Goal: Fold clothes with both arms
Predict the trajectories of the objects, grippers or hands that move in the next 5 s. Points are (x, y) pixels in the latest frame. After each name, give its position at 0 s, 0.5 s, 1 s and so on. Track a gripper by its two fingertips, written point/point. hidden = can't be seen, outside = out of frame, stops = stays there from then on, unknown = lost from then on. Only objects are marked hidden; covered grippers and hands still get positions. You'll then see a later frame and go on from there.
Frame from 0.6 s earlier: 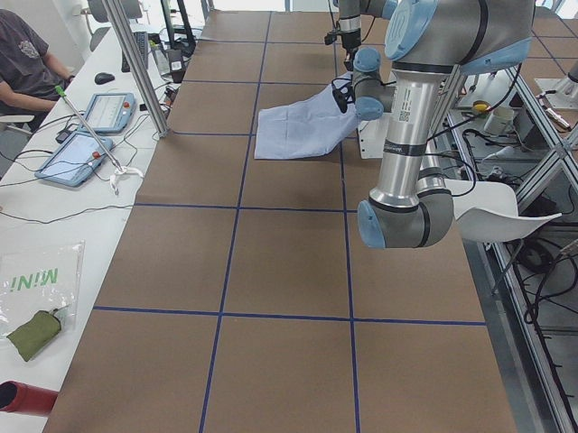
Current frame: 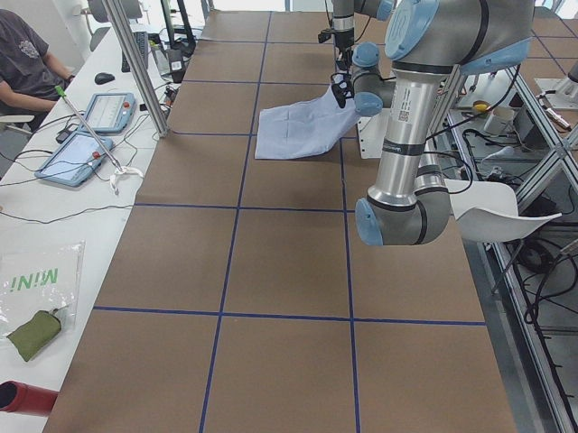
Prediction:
light blue shirt: (304, 125) (299, 128) (294, 130) (290, 130) (287, 129) (284, 129) stops
robot's left gripper: (359, 111)/(359, 111) (331, 113)/(331, 112) (308, 122)/(308, 122) (296, 125)/(296, 125) (284, 132)/(284, 131) (277, 139)/(277, 139) (268, 141)/(268, 139) (259, 149)/(254, 130) (252, 160)/(250, 139) (224, 182)/(228, 161) (198, 216)/(210, 194)
robot's right gripper: (347, 80)/(348, 80) (325, 83)/(326, 83) (301, 84)/(301, 84) (288, 88)/(288, 88) (271, 95)/(272, 95) (263, 103)/(263, 103) (259, 104)/(263, 102) (254, 103)/(265, 96) (257, 100)/(265, 92) (251, 72)/(255, 64) (260, 41)/(260, 32)

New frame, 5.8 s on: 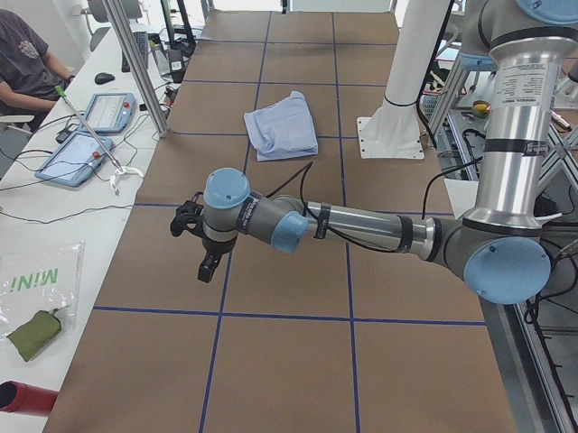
robot's left gripper: (207, 277)/(222, 249) (217, 294)/(229, 265) (224, 299)/(234, 269) (233, 302)/(242, 271) (236, 300)/(246, 270) (236, 299)/(246, 269) (236, 299)/(246, 269) (236, 299)/(246, 269) (241, 299)/(250, 268) (252, 308)/(259, 277) (253, 310)/(259, 278)

